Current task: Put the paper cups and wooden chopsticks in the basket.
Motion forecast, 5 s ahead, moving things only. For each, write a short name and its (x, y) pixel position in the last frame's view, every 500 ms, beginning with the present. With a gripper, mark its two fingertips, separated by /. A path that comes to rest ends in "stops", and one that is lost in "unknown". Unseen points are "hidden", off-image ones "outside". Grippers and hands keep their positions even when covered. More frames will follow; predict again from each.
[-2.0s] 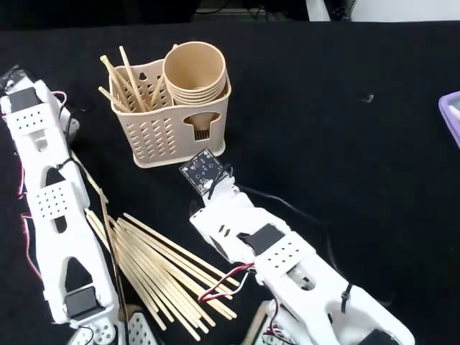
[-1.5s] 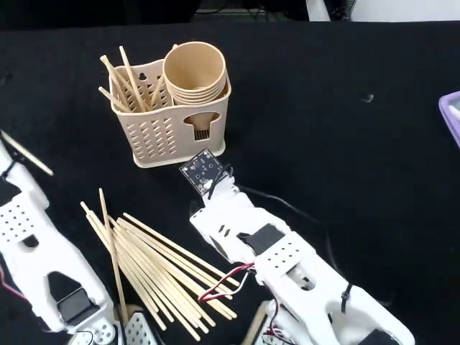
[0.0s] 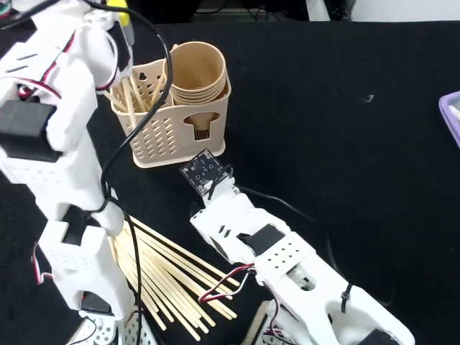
wooden chopstick: (124, 70) (116, 62) (108, 54) (102, 49) (110, 47) (116, 54) (128, 77) (139, 92) stops
wooden chopstick: (178, 269) (178, 269) (178, 269) (178, 269) (178, 269) (178, 269) (178, 269) (178, 269) (178, 269) (180, 261) (185, 249)
wooden chopstick: (176, 257) (176, 257) (176, 257) (176, 257) (176, 257) (176, 257) (176, 257) (176, 257) (176, 257) (180, 254) (188, 249)
wooden chopstick: (178, 275) (178, 275) (178, 275) (178, 275) (178, 275) (178, 275) (178, 275) (178, 275) (178, 275) (182, 266) (188, 251)
left gripper: (106, 6)/(115, 3) (98, 10)/(107, 7) (89, 15)/(98, 12) (82, 17)/(92, 15) (87, 3)/(97, 2) (98, 6)/(111, 6) (77, 13)/(96, 9) (20, 79)/(31, 71) (4, 152)/(16, 146) (14, 177)/(30, 172) (26, 185)/(41, 179)
right gripper: (195, 210)/(207, 201) (195, 210)/(207, 201) (195, 210)/(207, 201) (195, 210)/(207, 201) (195, 210)/(207, 201) (195, 210)/(207, 201) (195, 210)/(207, 201) (184, 250)/(194, 234) (173, 280)/(183, 256) (175, 271)/(183, 252) (180, 254)/(185, 244)

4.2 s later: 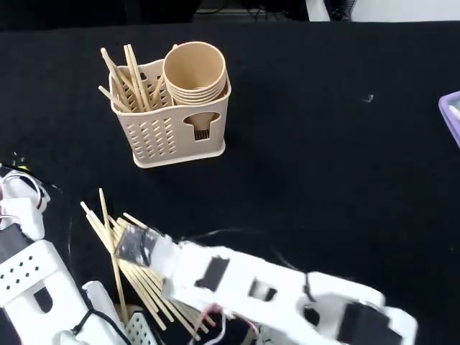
wooden chopstick: (178, 269) (182, 257) (187, 244) (189, 233) (184, 197) (160, 149) (137, 105) (131, 67) (131, 78) (129, 96) (130, 96)
wooden chopstick: (176, 257) (183, 252) (190, 247) (194, 236) (200, 221) hidden (176, 184) (153, 194) stops
wooden chopstick: (178, 275) (184, 260) (191, 244) (197, 234) (205, 219) hidden (204, 240) (205, 238) stops
wooden chopstick: (114, 255) (114, 255) (114, 255) (114, 255) (114, 255) (114, 255) (115, 255) (128, 254) (142, 252) stops
left gripper: (7, 172)/(24, 167) (19, 180)/(34, 175) (30, 188)/(45, 182) (34, 188)/(48, 182) (39, 187)/(53, 180) (39, 187)/(53, 180) (39, 187)/(54, 180) (40, 187)/(55, 180) (40, 187)/(55, 180) (33, 191)/(46, 184) (15, 200)/(24, 192)
right gripper: (171, 282)/(181, 257) (177, 265)/(184, 249) (183, 247)/(186, 240) (185, 236)/(189, 229) (180, 201)/(186, 193) (158, 155)/(165, 148) (131, 107)/(141, 100) (117, 60)/(127, 53) (123, 51)/(140, 40) (133, 100)/(154, 83) (137, 203)/(154, 180)

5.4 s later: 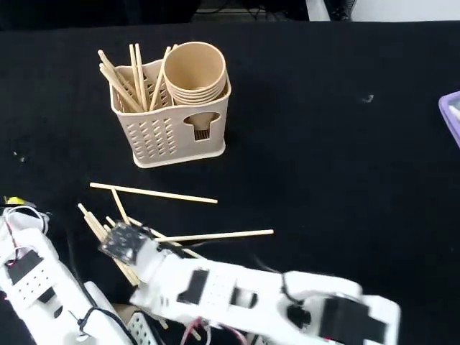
wooden chopstick: (205, 236) (205, 236) (205, 236) (206, 233) (206, 224) (206, 216) (208, 211) (212, 207) stops
wooden chopstick: (124, 266) (124, 266) (124, 265) (128, 258) (150, 236) (169, 220) (167, 220) (164, 222) (155, 212) (150, 205) (162, 217)
wooden chopstick: (151, 284) (151, 284) (150, 283) (148, 271) (164, 249) (182, 236) (179, 236) (172, 238) (175, 242) (178, 246) (178, 248)
wooden chopstick: (142, 252) (141, 252) (140, 252) (144, 247) (162, 236) (176, 229) (174, 229) (171, 230) (172, 235) stops
wooden chopstick: (186, 251) (186, 251) (186, 251) (186, 249) (192, 237) (198, 226) (198, 226) (198, 226) (197, 230) stops
wooden chopstick: (156, 268) (156, 268) (156, 268) (155, 262) (167, 242) (180, 227) (180, 226) (178, 224) (176, 226) (175, 224) (180, 209)
left gripper: (0, 207)/(7, 198) (0, 209)/(5, 201) (0, 214)/(2, 206) (0, 219)/(0, 210) stops
right gripper: (140, 286)/(154, 257) (135, 285)/(147, 258) (136, 282)/(145, 263) (141, 269)/(146, 259) (169, 247)/(173, 238) (194, 235)/(197, 226) (188, 235)/(192, 222) (178, 237)/(183, 217) (172, 225)/(177, 210) (168, 218)/(173, 206) (177, 236)/(183, 213)

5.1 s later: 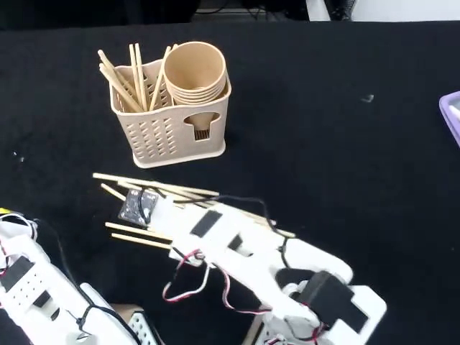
wooden chopstick: (164, 219) (164, 225) (143, 198) (120, 158) (112, 102) (111, 52) (134, 93) stops
wooden chopstick: (172, 238) (174, 230) (168, 211) (160, 221) (164, 232) (169, 239) stops
left gripper: (0, 219)/(0, 210) (0, 219)/(0, 210) (0, 219)/(0, 210) (0, 217)/(1, 208) (0, 212)/(4, 203) (0, 207)/(8, 199) stops
right gripper: (178, 239)/(185, 214) (173, 233)/(178, 223) (156, 209)/(161, 201) (126, 169)/(133, 161) (107, 104)/(116, 96) (95, 39)/(105, 31) (105, 61)/(125, 42) (184, 201)/(203, 184) (175, 238)/(188, 215) (167, 257)/(176, 233) (163, 250)/(170, 233)

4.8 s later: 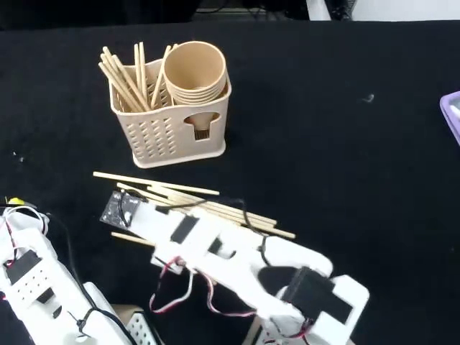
wooden chopstick: (178, 252) (188, 257) (167, 216) (136, 158) (127, 71) (132, 49) (140, 82) (143, 95) stops
wooden chopstick: (169, 239) (172, 239) (158, 208) (168, 230) (170, 238) stops
wooden chopstick: (198, 226) (198, 224) (198, 224) (198, 224) (198, 224) (198, 224) (198, 224) (198, 224) (198, 227) (198, 231) (187, 250)
right gripper: (162, 253)/(171, 230) (165, 247)/(168, 239) (155, 213)/(160, 206) (123, 158)/(132, 148) (111, 62)/(124, 53) (127, 50)/(146, 39) (154, 109)/(177, 93) (196, 209)/(212, 190) (203, 225)/(212, 209) (203, 221)/(208, 213) (190, 251)/(193, 243)

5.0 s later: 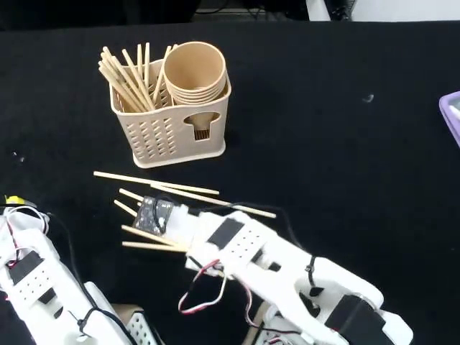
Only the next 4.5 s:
wooden chopstick: (170, 239) (170, 239) (160, 219) (151, 200) (138, 168) (121, 89) (147, 37) (155, 81) (157, 92) (157, 92)
wooden chopstick: (187, 250) (200, 253) (200, 245) (199, 236) (199, 229) stops
right gripper: (190, 251)/(193, 243) (180, 252)/(186, 234) (169, 231)/(175, 216) (158, 209)/(164, 199) (142, 177)/(149, 168) (119, 95)/(131, 86) (140, 30)/(156, 23) (155, 78)/(179, 66) (183, 197)/(202, 180) (183, 255)/(194, 232)

